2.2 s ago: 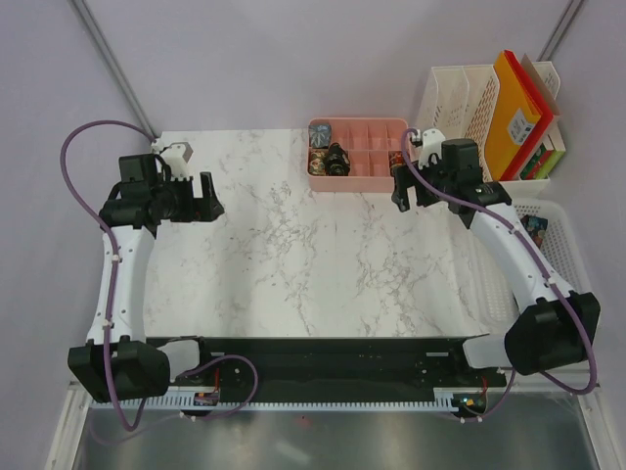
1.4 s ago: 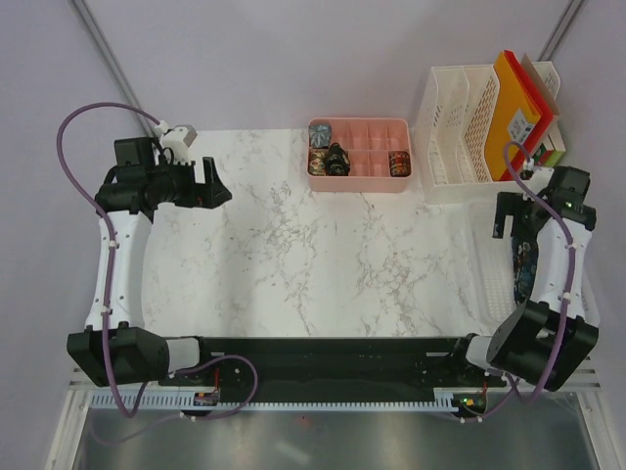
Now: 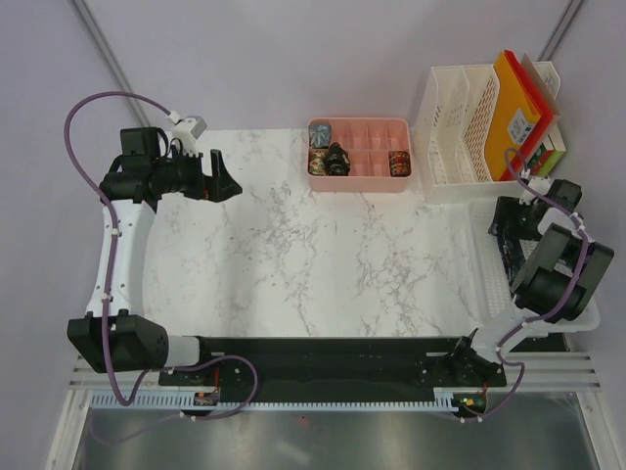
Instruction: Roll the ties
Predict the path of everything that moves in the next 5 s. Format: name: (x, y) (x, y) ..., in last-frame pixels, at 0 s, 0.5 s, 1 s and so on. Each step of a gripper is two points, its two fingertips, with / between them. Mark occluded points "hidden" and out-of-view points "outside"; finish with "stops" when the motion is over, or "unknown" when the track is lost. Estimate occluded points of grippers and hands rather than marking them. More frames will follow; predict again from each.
dark floral tie: (518, 258) (514, 232) (509, 206) (495, 186) (439, 195) (353, 250) (340, 253) (340, 253) (342, 253) (344, 252) (346, 245)
robot's left gripper: (215, 184)/(240, 189) (216, 181)/(241, 187) (217, 177)/(241, 184) (218, 185)/(243, 191) (220, 190)/(244, 197) (220, 210)/(243, 215) (311, 225)/(318, 247) (391, 249)/(388, 273) (396, 256)/(392, 280) (392, 261)/(389, 276) (333, 222)/(333, 229)
robot's right gripper: (490, 231)/(518, 235) (497, 225)/(524, 227) (521, 204)/(529, 204) (499, 148)/(506, 144) (417, 159)/(420, 154) (312, 243)/(320, 215) (393, 209)/(404, 204) (404, 240)/(414, 238) (401, 240)/(411, 240) (403, 238)/(405, 238) (418, 239)/(418, 239)

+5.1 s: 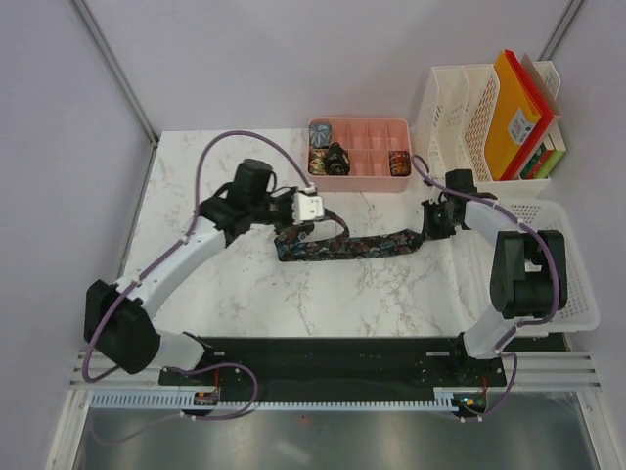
dark floral tie: (346, 244) (334, 247) (323, 250) stops
robot's left gripper: (313, 215)/(313, 223) (216, 231)/(219, 241) (188, 239)/(196, 261) (226, 238)/(229, 264) (199, 246)/(201, 257) (188, 244)/(193, 258) (158, 233)/(182, 241) (174, 253)/(190, 246) (180, 252)/(188, 247) (185, 253)/(187, 251) (186, 235)/(186, 235)
robot's right gripper: (421, 240)/(421, 240) (440, 241)/(440, 241) (441, 243)/(442, 243) (423, 221)/(435, 219) (364, 234)/(368, 232) (322, 229)/(324, 228) (285, 244)/(287, 242) (279, 251)/(280, 251) (279, 253)/(280, 253) (279, 253)/(280, 252) (276, 240)/(278, 239)

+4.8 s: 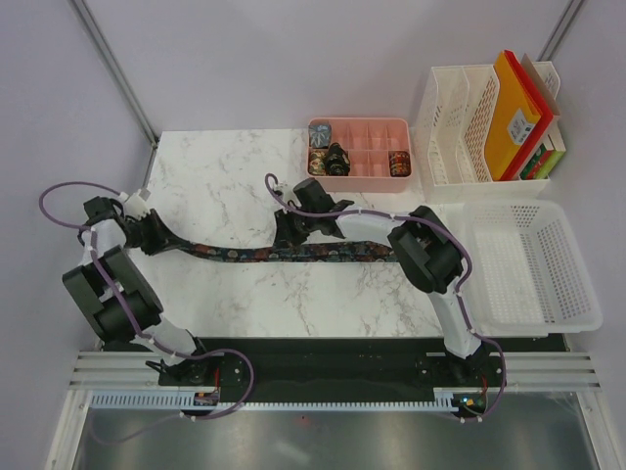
dark floral tie: (316, 252) (329, 251) (336, 251) stops
robot's left gripper: (183, 243)/(183, 243) (215, 234)/(215, 234) (261, 242)/(261, 242) (264, 246)/(270, 244) (265, 246)/(270, 244) (267, 248)/(267, 248) stops
robot's right gripper: (274, 248)/(276, 247) (285, 227)/(288, 226) (295, 236)/(300, 237) (288, 234)/(294, 235) (287, 245)/(293, 247) (278, 256)/(284, 259) (284, 249)/(296, 252) (301, 223)/(312, 225) (268, 252)/(278, 254) (272, 251)/(281, 253) (276, 256)/(279, 257)

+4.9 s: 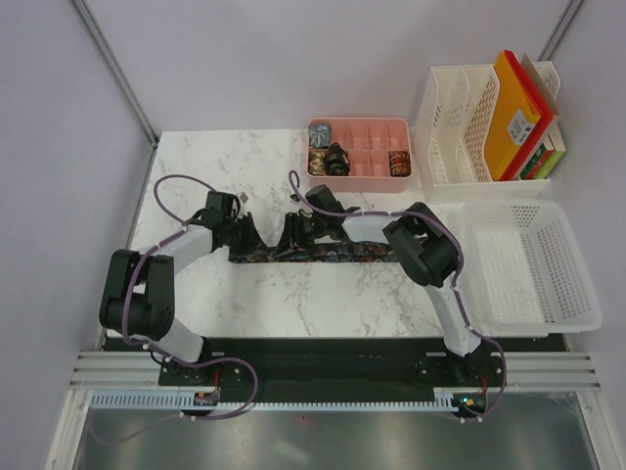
robot's left gripper: (268, 250)/(268, 250) (265, 248)/(265, 248) (251, 251)/(251, 251) (251, 257)/(251, 257) (251, 257)/(251, 257) (251, 256)/(251, 256) (217, 247)/(226, 241) (222, 259)/(233, 251) (229, 256)/(234, 252) (239, 250)/(239, 250) (260, 251)/(260, 251)
robot's right gripper: (274, 255)/(280, 257) (275, 253)/(275, 253) (275, 252)/(275, 252) (273, 242)/(280, 243) (257, 247)/(261, 247) (264, 253)/(267, 254) stops

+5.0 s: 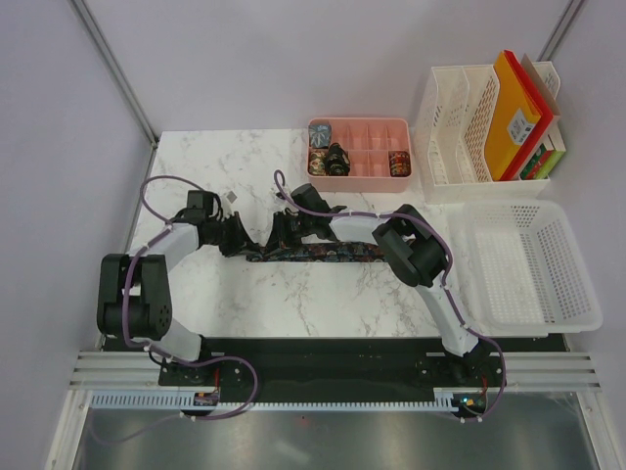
robot's left gripper: (259, 251)/(259, 251) (263, 251)/(263, 251) (264, 250)/(264, 250) (264, 250)/(264, 250) (267, 247)/(267, 247) (274, 246)/(274, 246) (276, 245)/(276, 245) (277, 241)/(277, 241) (276, 242)/(276, 242) (274, 243)/(283, 236) (274, 242)/(285, 232)
robot's right gripper: (265, 254)/(267, 254) (267, 251)/(270, 252) (271, 246)/(275, 246) (277, 239)/(280, 240) (280, 241)/(280, 241) (280, 241)/(280, 241) (281, 242)/(281, 242) (282, 241)/(282, 241) (282, 241)/(282, 241) (287, 240)/(290, 240) (281, 240)/(286, 244)

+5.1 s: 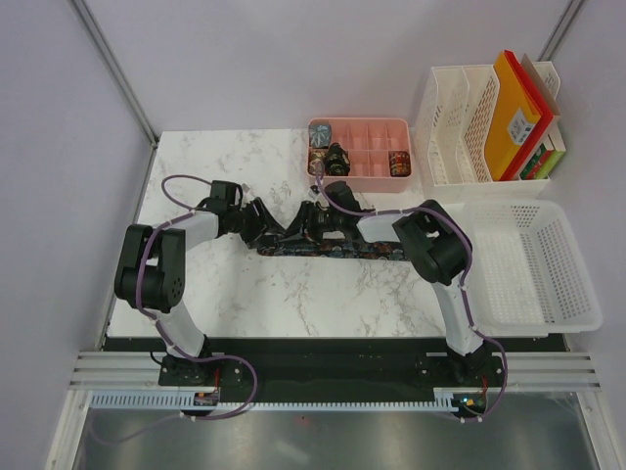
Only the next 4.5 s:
robot's left gripper: (274, 242)/(285, 232) (274, 242)/(280, 236) (276, 244)/(276, 244) (277, 244)/(277, 244) (277, 244)/(278, 244) (273, 245)/(284, 237) (263, 221)/(276, 231) (263, 233)/(267, 253) (270, 243)/(271, 258) (262, 263)/(262, 271)
robot's right gripper: (280, 239)/(286, 244) (279, 240)/(284, 246) (282, 246)/(287, 252) (280, 246)/(285, 252) (281, 250)/(283, 251) (282, 251)/(282, 251) (283, 251)/(283, 251) (283, 251)/(283, 251) (283, 251)/(283, 251) (276, 263)/(276, 263)

